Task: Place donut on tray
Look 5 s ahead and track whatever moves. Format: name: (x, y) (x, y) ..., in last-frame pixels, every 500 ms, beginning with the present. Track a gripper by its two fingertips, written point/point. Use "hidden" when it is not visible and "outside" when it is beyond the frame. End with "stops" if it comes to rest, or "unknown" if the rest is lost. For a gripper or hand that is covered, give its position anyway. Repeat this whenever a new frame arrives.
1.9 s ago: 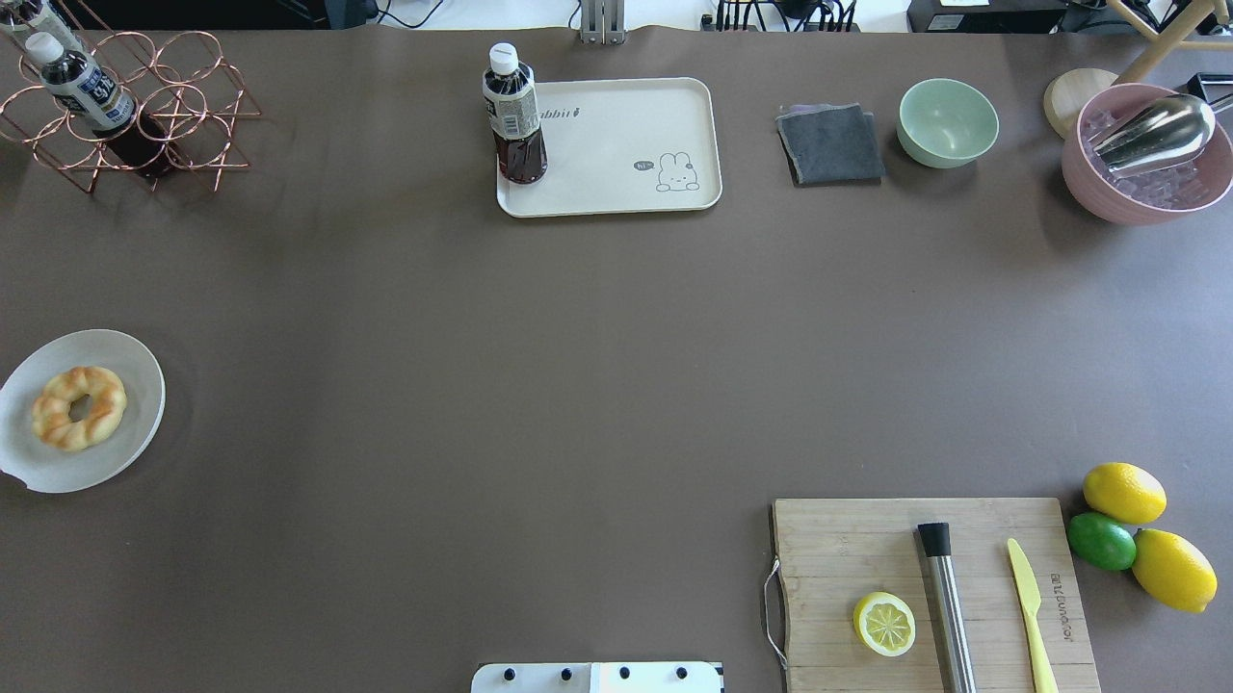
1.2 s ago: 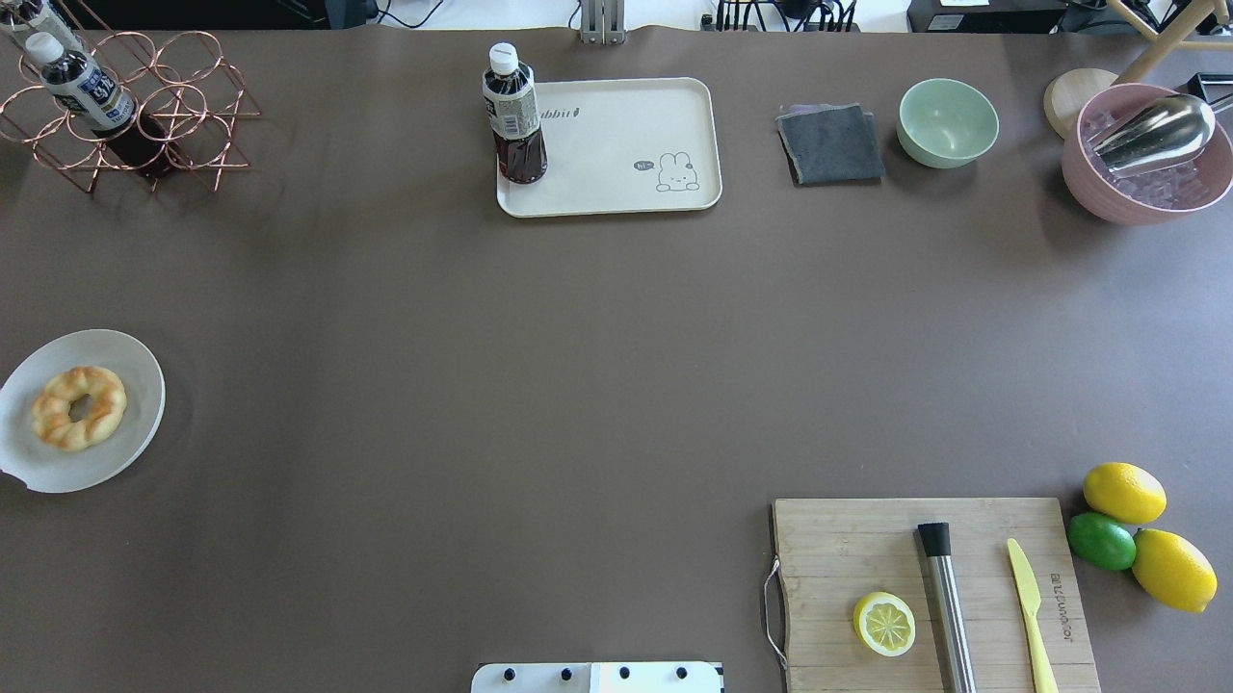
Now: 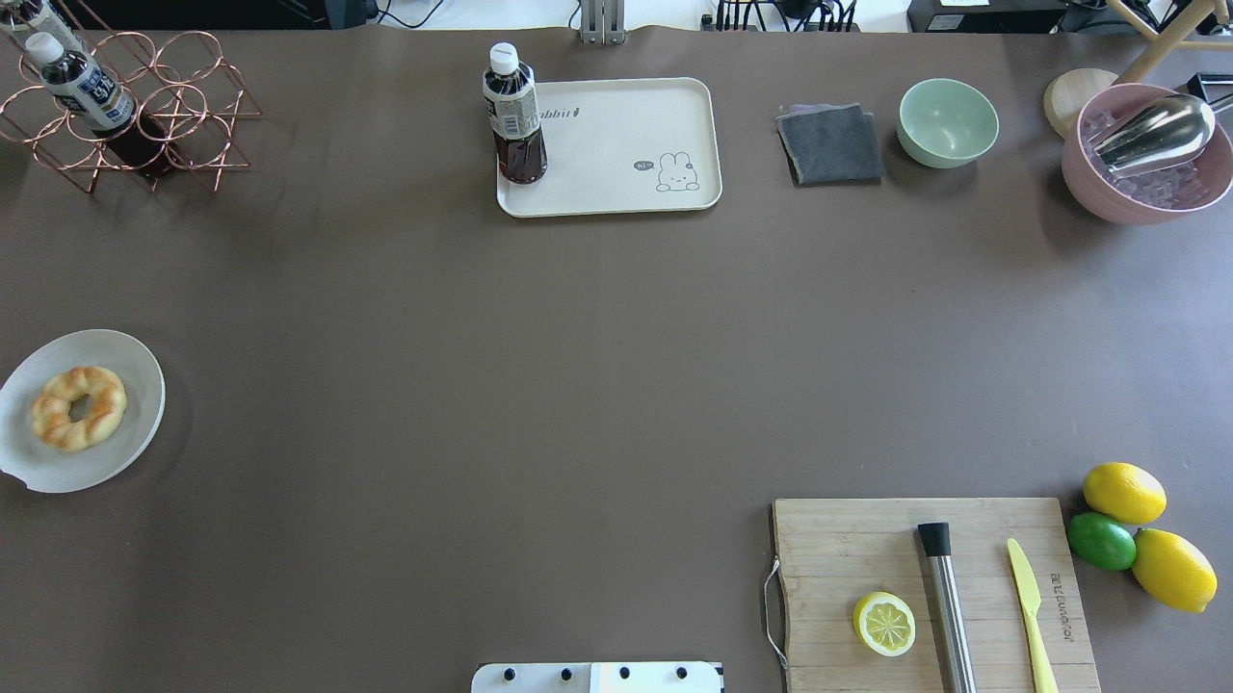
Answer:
robot's left gripper: outside outside outside outside outside outside outside/(9, 400) outside/(14, 398) (2, 396)/(20, 402) (11, 399)/(17, 401) (25, 391)/(26, 391)
robot's right gripper: outside outside outside outside (1165, 245)/outside (1149, 268)/(1216, 259) stops

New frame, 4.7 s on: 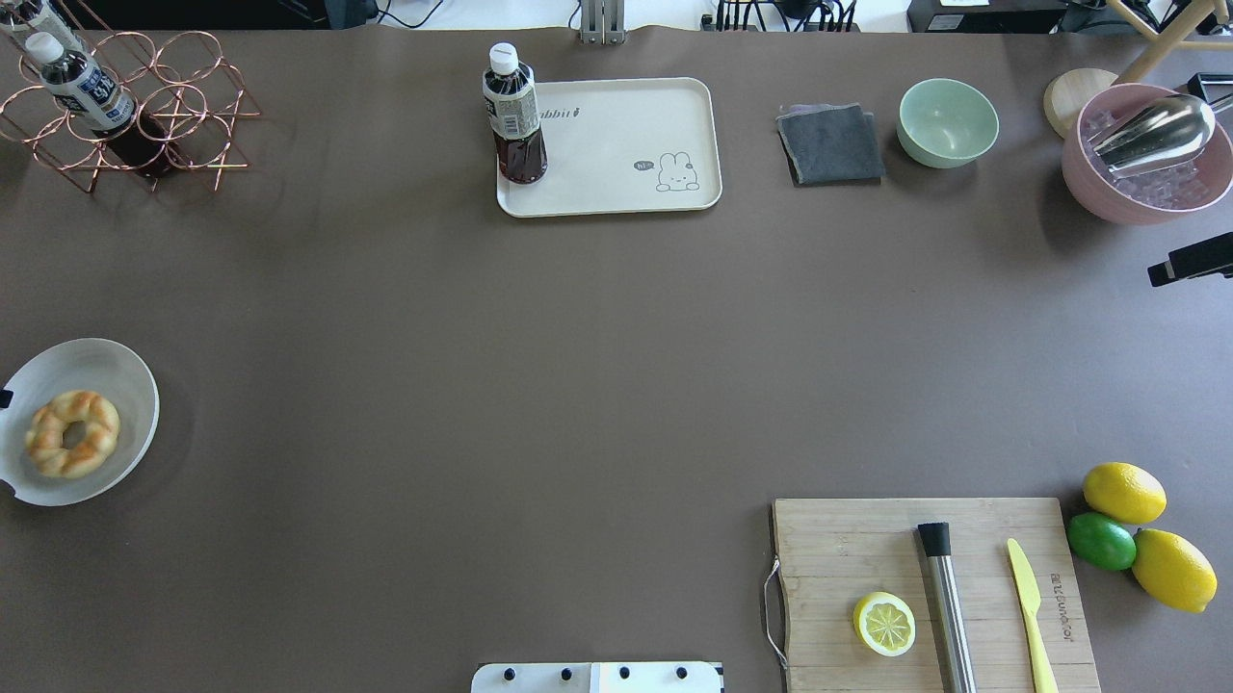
white plate: (73, 422) (105, 388) (180, 312) (285, 261) (475, 302) (649, 343) (751, 363) (777, 358) (782, 351) (781, 355) (774, 360)
golden twisted donut: (71, 433) (105, 404) (179, 327) (279, 278) (464, 317) (632, 356) (729, 376) (754, 373) stops
robot's left gripper: (14, 400)/(15, 401) (42, 376)/(42, 377) (110, 310)/(110, 310) (214, 261)/(215, 261) (409, 293)/(410, 293) (558, 354)/(560, 354) (663, 385)/(665, 385) (684, 374)/(685, 374) stops
robot's right gripper: (1154, 276)/(1221, 267) (1149, 272)/(1216, 263) (1077, 233)/(1143, 236) (953, 235)/(1021, 247) (874, 259)/(943, 275) (847, 272)/(917, 292) (829, 302)/(900, 324) (831, 344)/(901, 365) (852, 355)/(911, 373) (870, 366)/(883, 370) (862, 372)/(865, 373)

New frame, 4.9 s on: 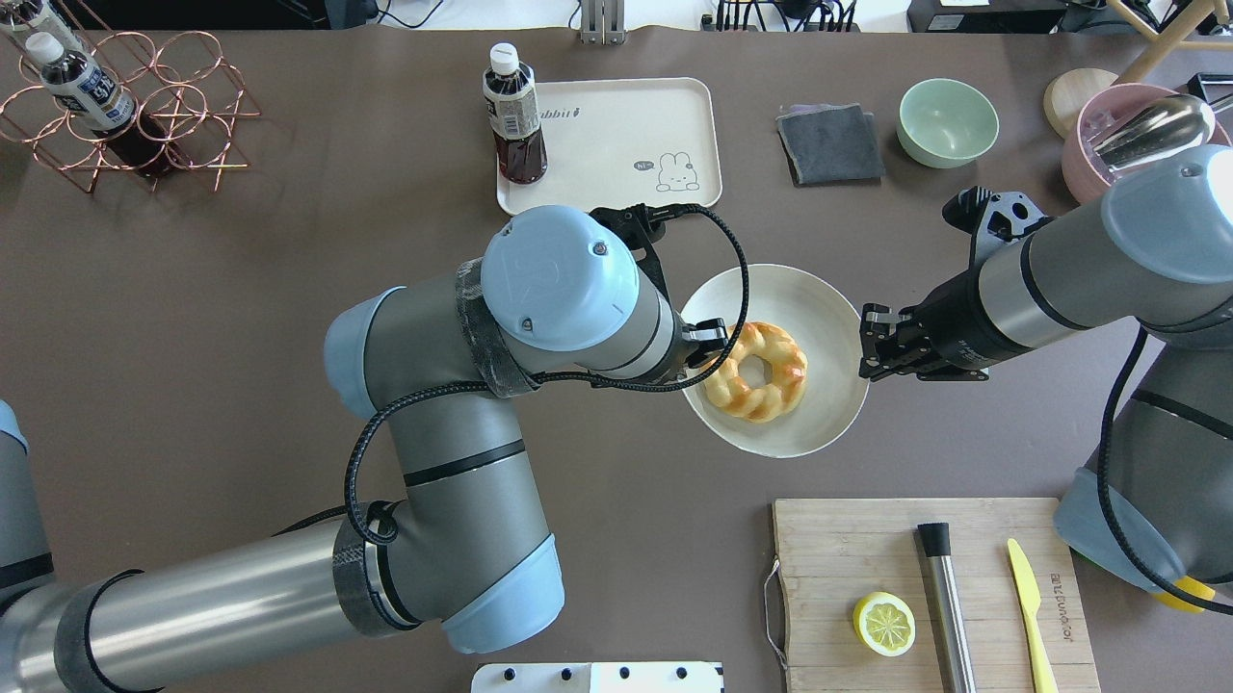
white plate: (774, 360) (774, 358) (770, 350) (769, 347) (748, 302) (705, 230) (658, 153) (627, 113) (623, 120) stops
golden twisted donut: (755, 372) (754, 371) (747, 365) (744, 358) (725, 314) (685, 240) (642, 163) (613, 122) (607, 129) stops
robot's left gripper: (681, 373)/(683, 373) (681, 373)/(683, 373) (662, 378)/(681, 374) (583, 371)/(668, 358) (468, 314)/(551, 308) (351, 275)/(429, 279) (322, 272)/(398, 278) (324, 268)/(399, 274) (320, 261)/(396, 268) (254, 245)/(327, 256) (11, 210)/(83, 231)
robot's right gripper: (863, 371)/(866, 373) (861, 371)/(864, 372) (862, 370)/(865, 371) (861, 368)/(864, 369) (845, 342)/(847, 343) (787, 248)/(789, 249) (725, 171)/(727, 172) (694, 143)/(695, 144) (670, 127)/(695, 140) (777, 158)/(842, 178) (1014, 225)/(1083, 231)

